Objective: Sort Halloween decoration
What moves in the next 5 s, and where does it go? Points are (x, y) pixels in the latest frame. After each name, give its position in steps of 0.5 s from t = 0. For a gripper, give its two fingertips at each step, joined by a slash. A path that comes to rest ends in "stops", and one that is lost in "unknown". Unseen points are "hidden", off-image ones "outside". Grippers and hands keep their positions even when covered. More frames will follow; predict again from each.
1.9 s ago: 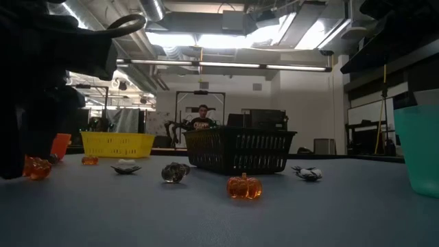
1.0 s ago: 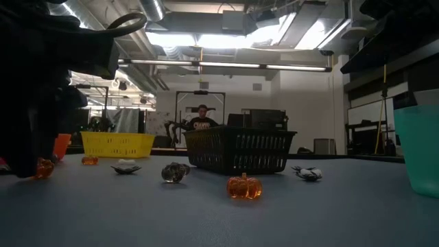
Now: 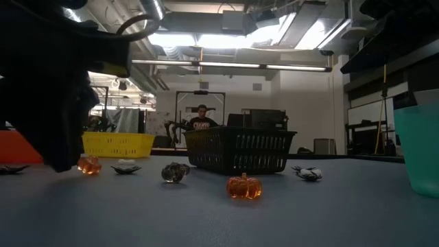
translucent orange pumpkin: (89, 165) (91, 165) (91, 165) (92, 165) (95, 165) (99, 163) (118, 163) (184, 163) (147, 165) stops
black plastic spider: (126, 169) (126, 169) (126, 169) (126, 169) (126, 169) (126, 169) (123, 170) (108, 170) stops
robot's left gripper: (76, 164)/(65, 166) (103, 161)/(98, 163) (98, 170)/(93, 173) (94, 172)/(91, 175) (93, 173)/(90, 175) (93, 174)/(92, 175) (93, 173)/(92, 174) (95, 164)/(94, 164) (114, 161)/(114, 161) (145, 154)/(151, 153) (152, 151)/(160, 150)

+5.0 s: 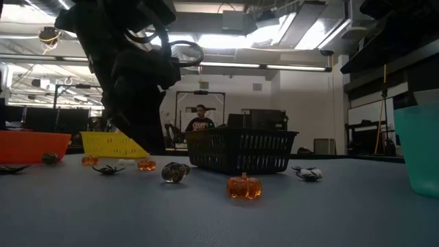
translucent orange pumpkin: (147, 165) (147, 165) (147, 165) (147, 165) (143, 159) (113, 147) (68, 131) (41, 122) hidden hidden hidden
robot's left gripper: (152, 151)/(160, 150) (145, 167)/(152, 169) (144, 168)/(148, 170) (144, 169)/(146, 170) (142, 167)/(144, 168) (124, 133)/(125, 132) (52, 106)/(51, 108) (48, 105)/(46, 107) (66, 108)/(66, 109) (148, 72)/(142, 58) (141, 84)/(124, 74)

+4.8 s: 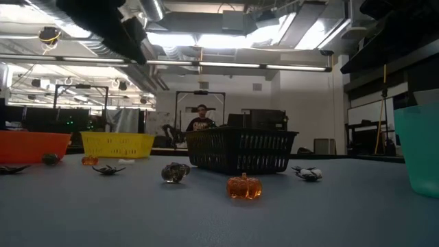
black plastic spider: (108, 170) (108, 170) (108, 170) (108, 170) (108, 170) (102, 171) (103, 171) (135, 151) (202, 116) (219, 109) (220, 110)
robot's left gripper: (144, 62)/(130, 49) (129, 121)/(106, 119) (121, 164)/(96, 167) (123, 167)/(100, 168) (118, 172)/(100, 174) (113, 173)/(104, 174) (111, 173)/(106, 174) (136, 153)/(136, 153) (212, 109)/(212, 109) (221, 110)/(221, 110) (220, 109)/(222, 109)

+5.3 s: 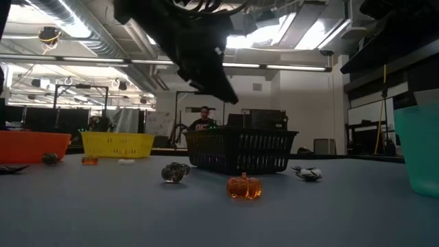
robot's left gripper: (229, 100)/(235, 100) (243, 87)/(251, 85) (228, 109)/(233, 107) (208, 136)/(210, 136) (205, 144)/(206, 145) (208, 141)/(210, 141) (206, 158)/(209, 160) stops
robot's right gripper: (352, 55)/(343, 65) (352, 55)/(343, 65) (350, 56)/(342, 65) (351, 56)/(342, 64) (351, 56)/(342, 64) (344, 47)/(334, 53) (341, 42)/(331, 47) stops

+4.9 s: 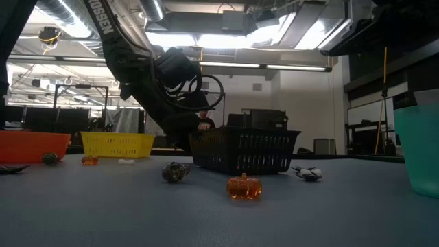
robot's left gripper: (207, 159)/(207, 159) (207, 144)/(207, 144) (171, 127)/(171, 127) (153, 122)/(153, 122) (150, 120)/(155, 122) (196, 87)/(201, 85) (222, 105)/(226, 103) (209, 139)/(212, 139) (210, 153)/(211, 154) (207, 155)/(208, 156) (207, 162)/(208, 164)

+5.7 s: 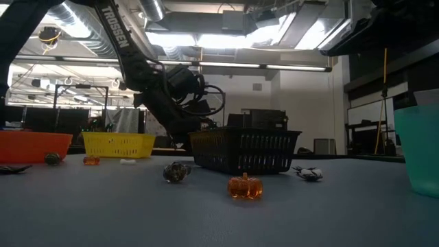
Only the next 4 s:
robot's left gripper: (206, 164)/(207, 165) (207, 164)/(207, 164) (208, 163)/(208, 163) (219, 152)/(219, 152) (234, 130)/(234, 130) (261, 92)/(261, 91) (289, 52)/(289, 51) outside outside
robot's right gripper: (337, 45)/(329, 47) (337, 45)/(329, 47) (337, 45)/(329, 48) (337, 45)/(329, 48) (333, 36)/(327, 41) (331, 46)/(324, 49) (325, 54)/(318, 55) stops

